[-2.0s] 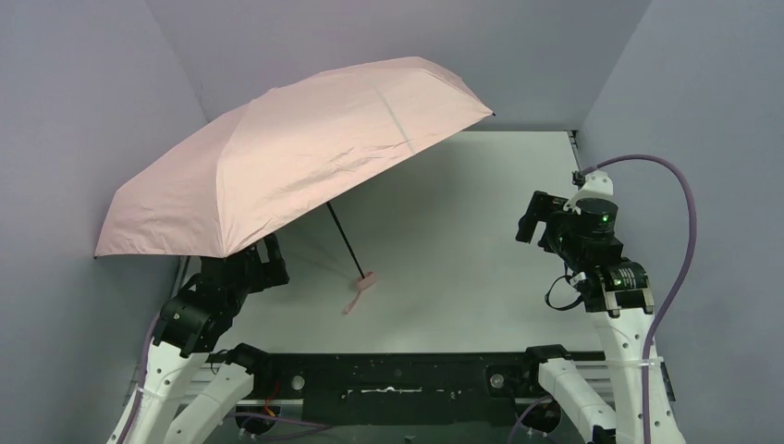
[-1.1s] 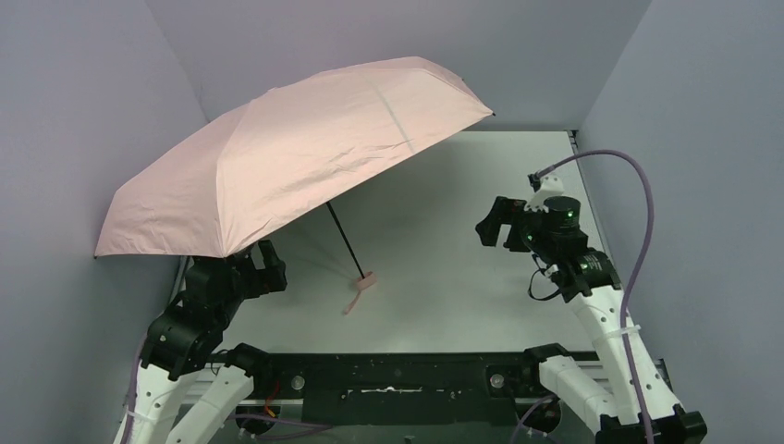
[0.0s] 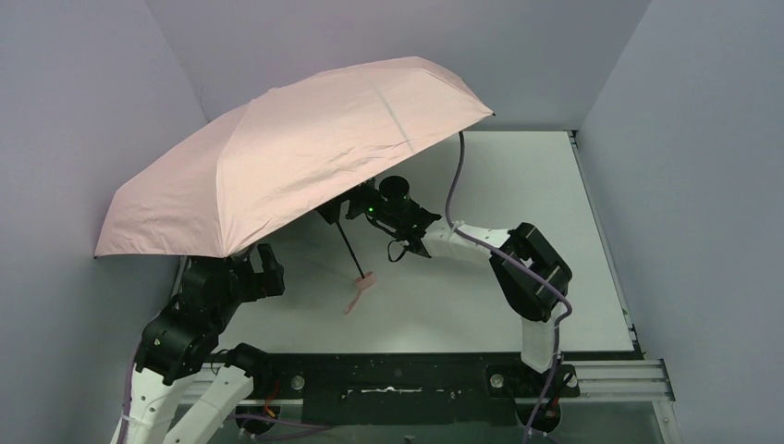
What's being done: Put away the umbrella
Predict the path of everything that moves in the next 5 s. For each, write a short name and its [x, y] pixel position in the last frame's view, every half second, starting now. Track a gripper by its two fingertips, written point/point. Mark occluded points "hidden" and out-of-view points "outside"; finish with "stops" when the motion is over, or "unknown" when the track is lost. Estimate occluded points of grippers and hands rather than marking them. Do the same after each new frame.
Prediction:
pink umbrella with black lining: [294, 158] [292, 158] [291, 157] [298, 147] [340, 109] [343, 104] [357, 107] [372, 111] [381, 120] [358, 155] [355, 170]
robot's left gripper: [243, 271]/[282, 268] [243, 272]/[283, 269] [243, 272]/[282, 269] [256, 269]/[294, 267] [308, 222]/[338, 222] [350, 192]/[372, 196] [362, 184]/[373, 187] [379, 188]/[381, 189] [375, 204]/[376, 204] [371, 231]/[371, 231] [372, 230]/[372, 231]
robot's right gripper: [312, 201]/[334, 189] [284, 165]/[301, 157] [286, 162]/[288, 161] [300, 155]/[302, 154] [335, 131]/[337, 131] [340, 136]/[341, 136] [349, 131]/[349, 132] [357, 129]/[356, 130] [361, 150]/[361, 153] [378, 195]/[392, 201] [403, 206]/[427, 210]

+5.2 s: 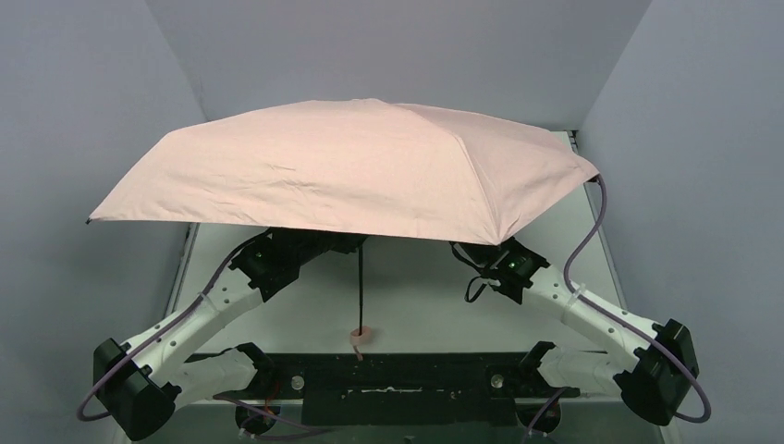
pink umbrella with black lining: [355, 175] [354, 170] [353, 169] [358, 158] [368, 143] [367, 140] [366, 139] [366, 139] [373, 144] [395, 154] [419, 154]
robot's left gripper: [371, 230]/[372, 230] [370, 229]/[371, 229] [370, 230]/[371, 230] [373, 229]/[374, 229] [377, 228]/[377, 228] [377, 227]/[377, 227] [377, 227]/[378, 227] [376, 227]/[377, 227] [370, 227]/[371, 227] [372, 232]/[372, 233] [361, 236]/[382, 245]
robot's right gripper: [393, 190]/[418, 193] [379, 204]/[405, 202] [370, 208]/[403, 198] [371, 183]/[407, 175] [368, 150]/[398, 153] [359, 133]/[381, 138] [357, 131]/[375, 136] [356, 127]/[366, 129] [361, 140]/[365, 141] [376, 165]/[380, 167] [399, 153]/[402, 156]

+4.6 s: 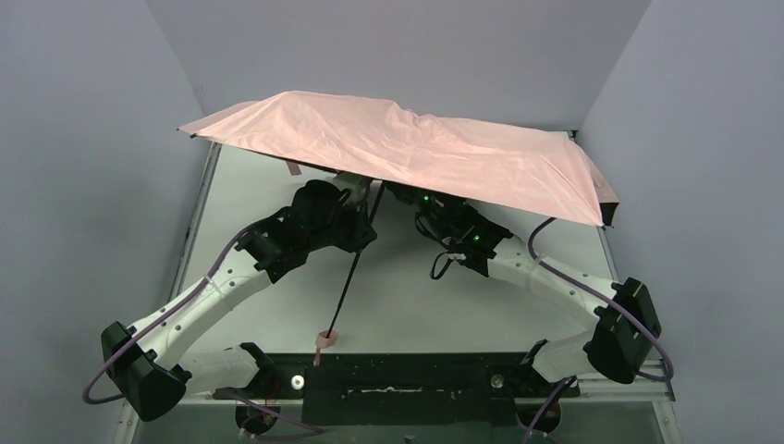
pink umbrella with black lining: [401, 157] [425, 153] [435, 150] [471, 157] [467, 189] [469, 197] [472, 193] [472, 193] [463, 191] [437, 186] [405, 176]
robot's left gripper: [374, 233]/[375, 233] [358, 245]/[379, 255] [366, 282]/[375, 287] [383, 285]/[383, 285] [399, 259]/[399, 259] [383, 265]/[406, 280] [378, 287]/[401, 302] [385, 280]/[400, 291] [394, 283]/[399, 287] [397, 261]/[403, 264] [366, 241]/[374, 245]
robot's right gripper: [381, 165]/[385, 167] [407, 147]/[410, 150] [419, 141]/[422, 144] [438, 162]/[442, 165] [407, 226]/[410, 228] [431, 207]/[434, 211] [432, 207]/[435, 210] [430, 207]/[433, 211] [428, 208]/[431, 212] [392, 241]/[395, 244] [360, 220]/[364, 223]

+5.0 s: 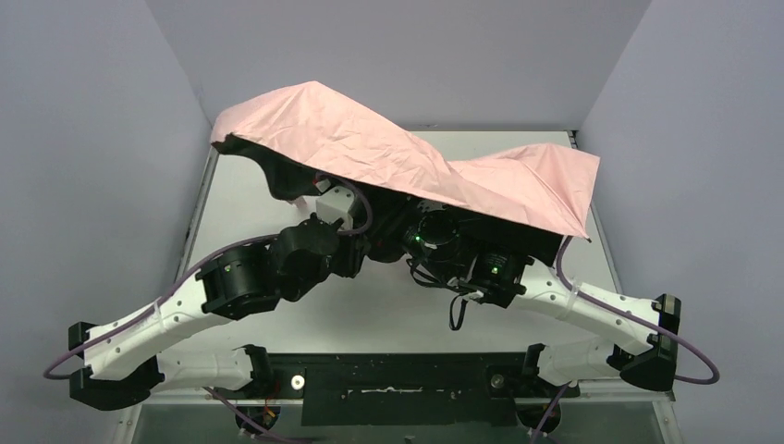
pink umbrella with black lining: [402, 174] [382, 191] [408, 225] [400, 223] [393, 220] [389, 222] [388, 228] stops
robot's left gripper: [359, 240]/[367, 243] [345, 265]/[354, 268] [370, 270]/[377, 272] [376, 269]/[383, 271] [366, 264]/[373, 265] [361, 269]/[380, 270] [366, 282]/[393, 295] [304, 177]/[336, 179] [253, 195]/[281, 189] [251, 219]/[270, 213] [299, 229]/[315, 227]
robot's right gripper: [353, 218]/[358, 221] [344, 241]/[348, 244] [369, 249]/[372, 253] [374, 251]/[378, 255] [402, 271]/[420, 285] [442, 282]/[464, 287] [445, 238]/[473, 235] [459, 184]/[487, 182] [514, 192]/[531, 194] [514, 215]/[523, 216] [481, 243]/[489, 243]

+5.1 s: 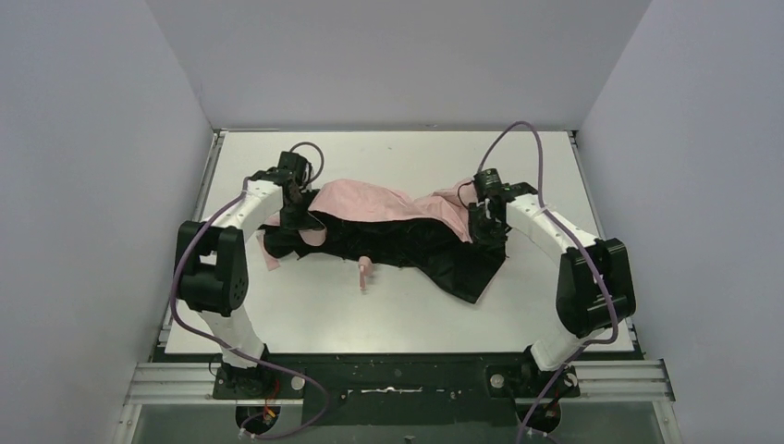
pink umbrella with black lining: [388, 232] [394, 239] [402, 238] [402, 238] [402, 238] [398, 239] [401, 244] [403, 249] [409, 261] stops
robot's left gripper: [304, 235]/[320, 234] [346, 242]/[361, 243] [274, 202]/[292, 198] [268, 217]/[273, 215] [274, 229]/[274, 229] [301, 233]/[301, 233] [342, 253]/[342, 253] [390, 266]/[390, 266] [398, 238]/[400, 239] [354, 218]/[358, 219] [358, 284]/[360, 284]
robot's right gripper: [474, 248]/[482, 248] [439, 255]/[449, 254] [512, 221]/[523, 223] [531, 229]/[534, 231] [519, 243]/[519, 243] [499, 259]/[499, 259] [466, 270]/[466, 270] [419, 270]/[419, 270] [415, 280]/[420, 281] [475, 260]/[491, 262] [490, 213]/[506, 216]

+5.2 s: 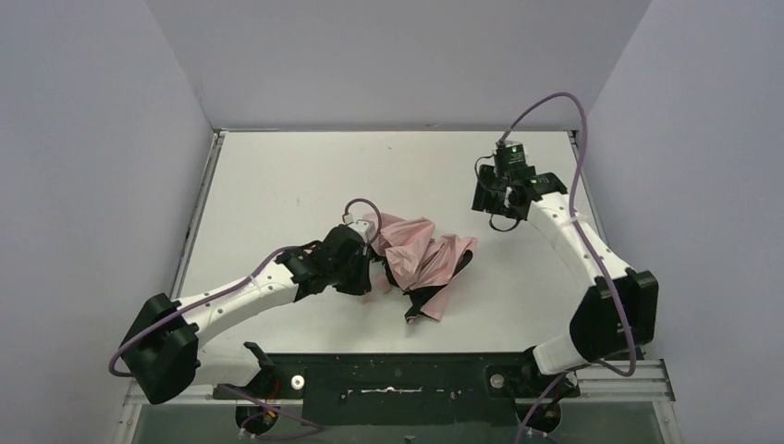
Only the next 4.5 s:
robot's left gripper: [368, 288]/[370, 289] [380, 288]/[382, 288] [383, 247]/[385, 247] [355, 249]/[368, 254] [358, 272]/[379, 282] [361, 271]/[381, 283] [358, 276]/[379, 288] [373, 282]/[393, 302] [409, 289]/[425, 316] [414, 259]/[414, 259]
robot's right gripper: [475, 207]/[490, 210] [441, 230]/[453, 232] [446, 251]/[461, 253] [470, 246]/[497, 249] [448, 276]/[475, 288] [422, 282]/[438, 288] [424, 235]/[424, 235] [444, 242]/[469, 248] [462, 270]/[488, 276] [465, 272]/[490, 277]

